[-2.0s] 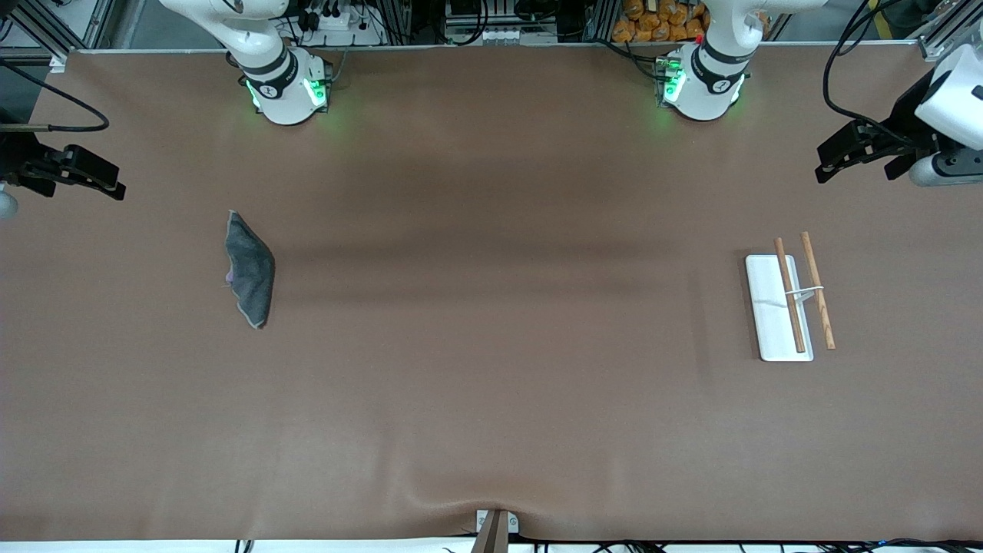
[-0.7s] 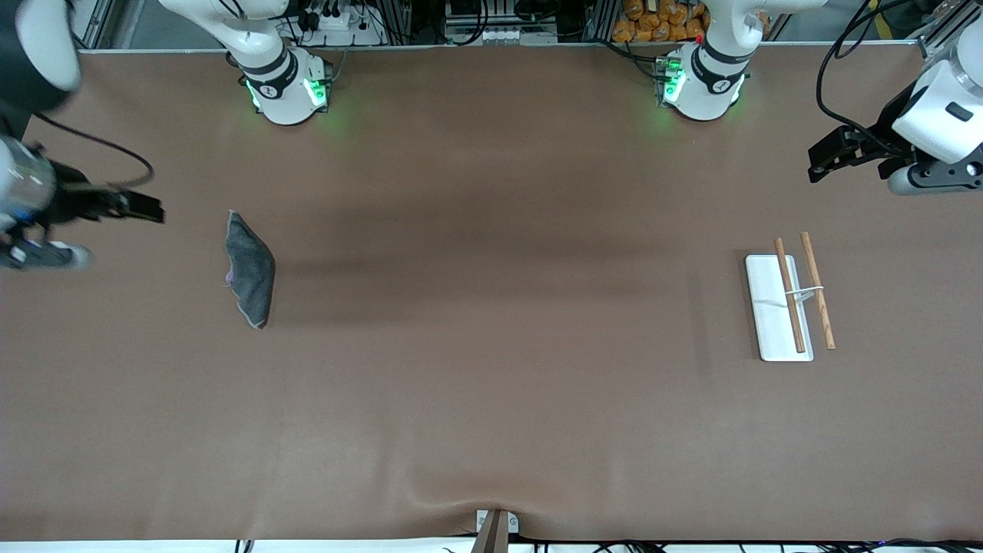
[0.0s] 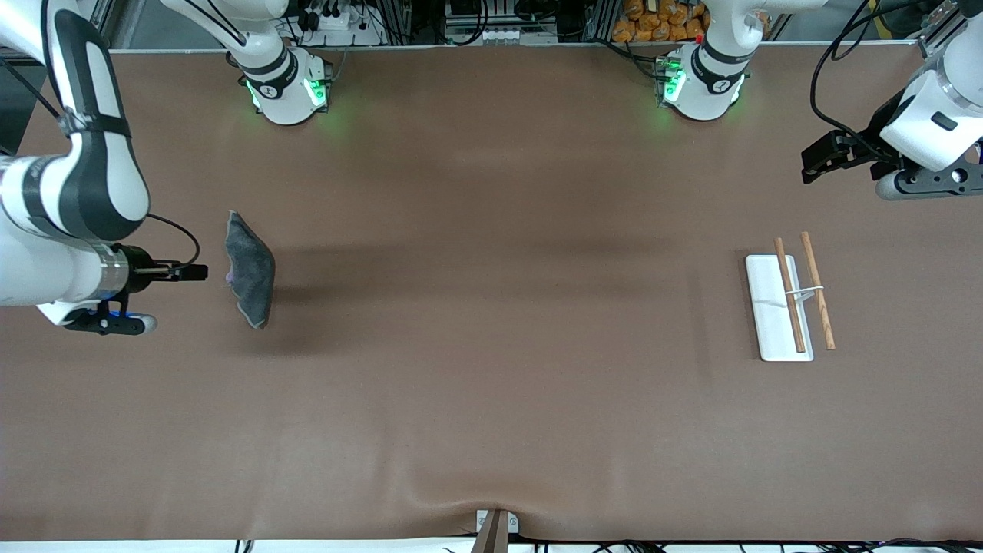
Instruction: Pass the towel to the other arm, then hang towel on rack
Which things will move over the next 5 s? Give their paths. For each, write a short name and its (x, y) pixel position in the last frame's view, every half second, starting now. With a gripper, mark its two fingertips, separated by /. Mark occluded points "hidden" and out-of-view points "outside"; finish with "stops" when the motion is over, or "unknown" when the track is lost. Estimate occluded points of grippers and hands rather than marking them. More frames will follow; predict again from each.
grey and purple towel: (250, 270) (250, 270) (250, 270) (250, 270) (250, 270) (250, 270) (250, 275) (258, 269) (302, 252) (378, 243) (449, 244)
robot's left gripper: (806, 179)/(869, 175) (798, 178)/(860, 175) (789, 177)/(851, 175) (790, 177)/(852, 175) (790, 177)/(853, 175) (790, 178)/(853, 175) (791, 178)/(853, 176) (791, 178)/(853, 176) (781, 190)/(842, 188) (698, 240)/(752, 230) (603, 282)/(639, 256)
robot's right gripper: (158, 268)/(204, 272) (192, 269)/(231, 273) (211, 268)/(241, 272) (211, 269)/(238, 272) (229, 266)/(249, 269) (240, 266)/(244, 267) (237, 262)/(238, 262) (242, 252)/(243, 252) (287, 233)/(288, 234) (370, 220)/(371, 221) (446, 223)/(447, 224)

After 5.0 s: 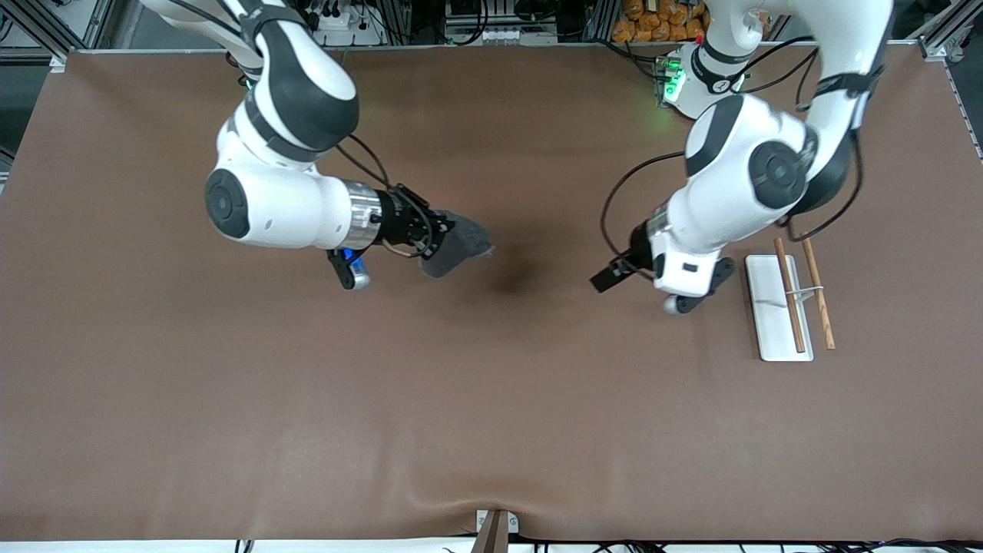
grey and purple towel: (456, 244) (500, 253) (515, 249) (515, 246) (545, 252) (669, 268) (769, 280) (804, 278) stops
robot's left gripper: (595, 283)/(630, 256) (545, 285)/(575, 254) (540, 276)/(561, 249) (538, 261)/(547, 250) (573, 266)/(573, 265) (703, 262)/(704, 262) (790, 268)/(790, 268) (836, 268)/(837, 268) (858, 281)/(859, 281) (845, 287)/(846, 287) (828, 293)/(844, 292)
robot's right gripper: (452, 224)/(452, 225) (500, 229)/(500, 230) (517, 227)/(518, 228) (520, 226)/(520, 227) (519, 224)/(520, 230) (471, 221)/(482, 263) (379, 216)/(406, 259) (275, 213)/(316, 244) (181, 216)/(230, 237) (116, 199)/(171, 213) (81, 169)/(136, 180)

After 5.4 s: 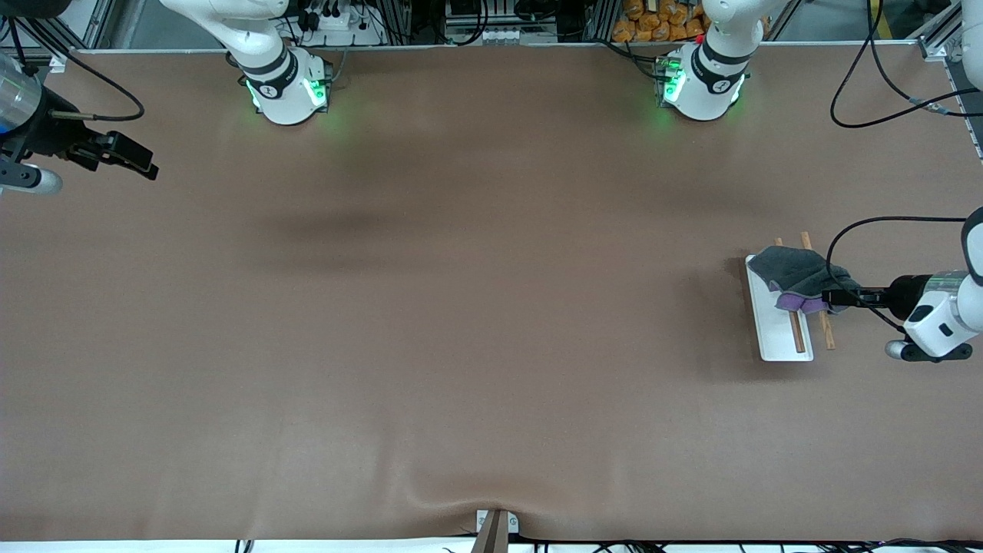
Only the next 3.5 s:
robot's left gripper: (826, 297)/(861, 296) (841, 287)/(887, 288) (835, 273)/(887, 274) (836, 252)/(897, 258) (841, 219)/(909, 226) (834, 208)/(899, 212) (819, 190)/(884, 190) (818, 178)/(881, 176)
robot's right gripper: (99, 167)/(153, 174) (70, 171)/(131, 174) (64, 173)/(129, 174) (54, 174)/(121, 175) (45, 179)/(113, 180) stops

